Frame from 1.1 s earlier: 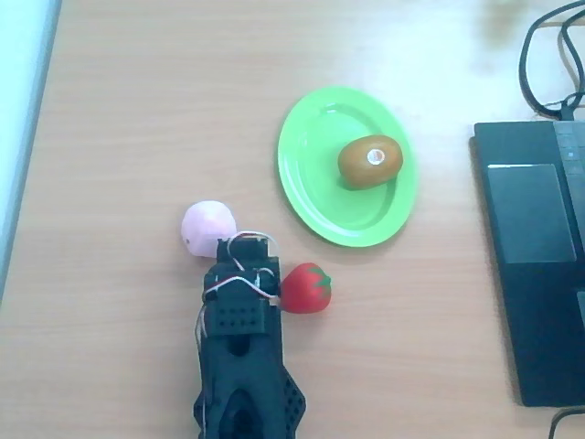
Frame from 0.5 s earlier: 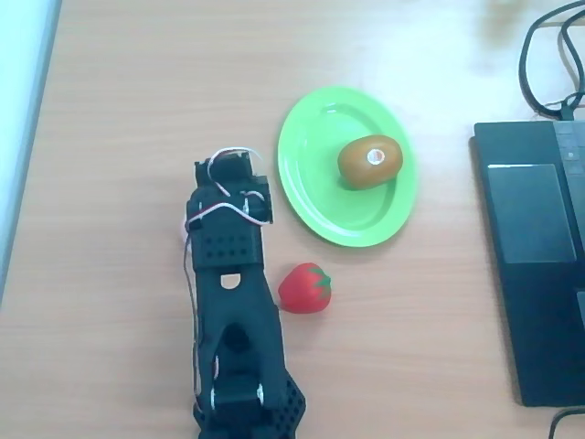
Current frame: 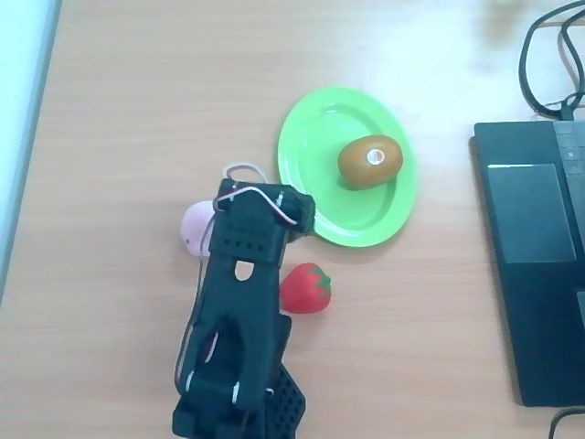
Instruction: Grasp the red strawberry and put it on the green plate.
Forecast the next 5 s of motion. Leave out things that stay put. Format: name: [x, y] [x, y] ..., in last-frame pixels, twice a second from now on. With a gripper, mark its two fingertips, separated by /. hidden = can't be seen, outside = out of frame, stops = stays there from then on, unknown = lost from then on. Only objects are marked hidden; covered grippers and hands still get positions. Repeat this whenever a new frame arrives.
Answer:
red strawberry: [305, 288] [305, 288] [306, 288] [306, 287] [309, 275] [292, 189] [302, 156] [318, 147] [321, 145] [318, 144] [324, 144]
gripper: [289, 224]/[243, 219] [321, 250]/[253, 275] [330, 281]/[264, 303] [329, 290]/[279, 308] [327, 282]/[293, 286] [313, 179]/[288, 155] [290, 161]/[282, 131] [315, 161]/[320, 133] [317, 166]/[328, 124] [322, 165]/[337, 115] [284, 80]/[285, 59]

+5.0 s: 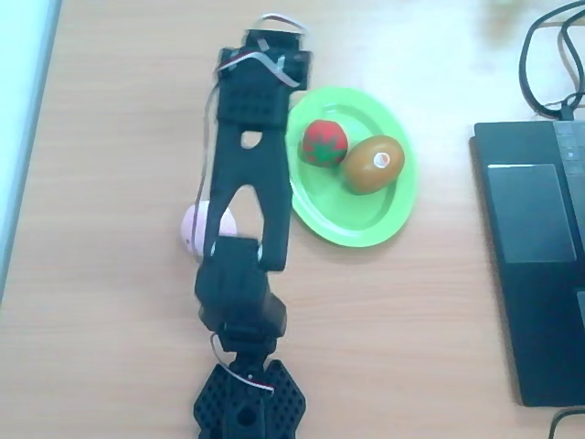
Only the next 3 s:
gripper: [284, 80]/[285, 59] [262, 146]/[262, 146] [252, 225]/[252, 225] [253, 241]/[253, 241] [254, 277]/[254, 277] stops

